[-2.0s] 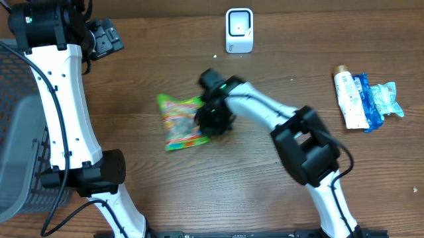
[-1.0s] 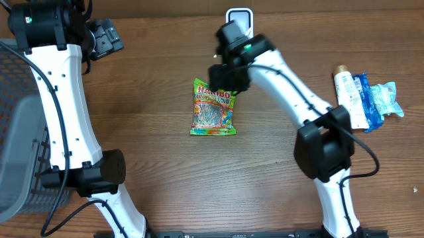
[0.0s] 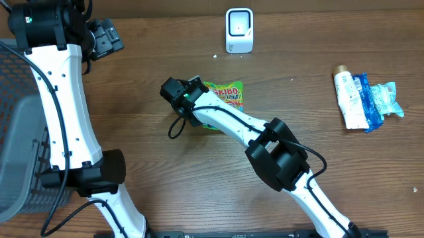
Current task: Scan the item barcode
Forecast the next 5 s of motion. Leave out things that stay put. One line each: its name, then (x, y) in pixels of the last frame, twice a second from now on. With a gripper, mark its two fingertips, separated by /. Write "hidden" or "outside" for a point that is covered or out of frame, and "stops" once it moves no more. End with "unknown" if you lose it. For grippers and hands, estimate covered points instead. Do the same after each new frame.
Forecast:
green Haribo candy bag: (222, 106) (224, 106) (207, 99) (246, 104) (246, 105) (245, 106) (249, 107) (217, 105) (201, 103) stops
robot's right gripper: (212, 110)/(212, 110) (212, 99)/(213, 99) (202, 92)/(202, 92) (235, 95)/(239, 96) (224, 84)/(245, 86) (228, 97)/(245, 98) (241, 101)/(241, 101) (211, 102)/(211, 102) (198, 91)/(198, 91) (215, 99)/(222, 101) (166, 101)/(194, 90)

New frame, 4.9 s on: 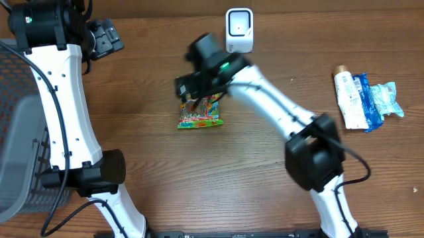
green Haribo candy bag: (199, 103) (199, 103) (210, 103) (213, 108) (205, 109) (192, 106) (194, 106) (206, 108) stops
robot's right gripper: (176, 95)/(203, 87) (174, 109)/(195, 97) (195, 109)/(206, 102) (214, 114)/(214, 114) (179, 107)/(179, 107) (177, 103)/(177, 103) (207, 101)/(207, 101) (225, 101)/(241, 103) (223, 101)/(223, 101) (213, 120)/(213, 120) (219, 121)/(229, 119)

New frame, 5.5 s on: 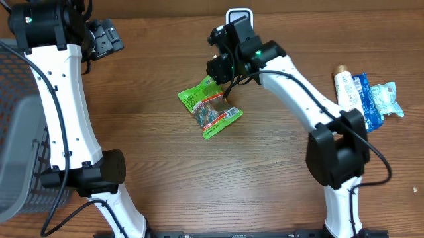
green Haribo candy bag: (210, 106) (210, 106) (229, 107) (237, 107) (237, 108) (238, 109) (238, 109) (241, 116) (241, 121) stops
robot's right gripper: (208, 73)/(224, 64) (209, 96)/(222, 88) (243, 105)/(257, 106) (246, 88)/(272, 81) (248, 98)/(258, 91) (263, 120)/(279, 120) (252, 86)/(259, 84) (226, 93)/(226, 93) (259, 118)/(263, 118) (242, 109)/(258, 98) (236, 120)/(247, 105)

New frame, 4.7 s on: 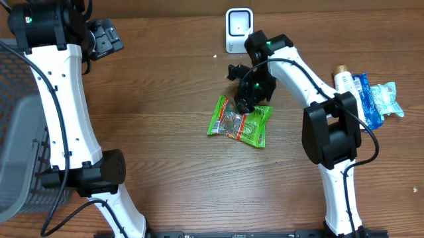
green Haribo candy bag: (240, 122) (240, 122) (227, 121) (214, 120) (210, 118) (231, 95) (247, 62) (253, 35) (260, 9) (260, 6) (257, 9)
robot's right gripper: (241, 113)/(254, 100) (235, 118)/(246, 104) (225, 113)/(237, 108) (215, 110)/(227, 112) (213, 118)/(213, 118) (236, 74)/(237, 74) (259, 41)/(259, 41) outside (262, 6)/(262, 6) outside (256, 9)/(256, 9)

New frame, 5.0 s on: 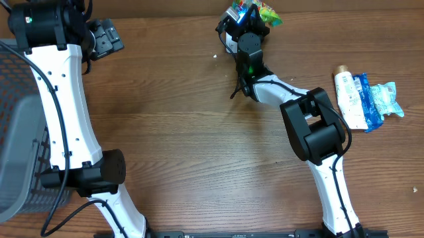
green Haribo candy bag: (257, 9) (259, 10) (260, 12) (255, 11) (211, 44) (209, 64) (294, 74) (341, 86) (374, 100) (380, 103) (380, 103)
robot's right gripper: (256, 9)/(256, 9) (258, 8)/(258, 8) (259, 10)/(259, 10) (260, 7)/(260, 7) (206, 43)/(207, 43) (202, 71)/(202, 71) (298, 62)/(298, 62) (386, 80)/(394, 89) (344, 64)/(363, 79) (289, 85)/(319, 86) (286, 82)/(316, 69)

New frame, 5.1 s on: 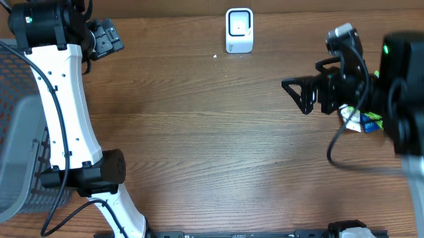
robot's left gripper: (75, 63)/(113, 45) (75, 63)/(113, 45) (75, 63)/(113, 45) (75, 63)/(112, 45) (75, 63)/(113, 45) (75, 63)/(113, 45) (85, 78)/(121, 61) (113, 114)/(150, 113) (124, 134)/(160, 138) (127, 137)/(163, 142) (127, 136)/(163, 141)
robot's right gripper: (284, 83)/(315, 66) (315, 114)/(351, 107) (313, 130)/(346, 126) (309, 135)/(341, 133) stops

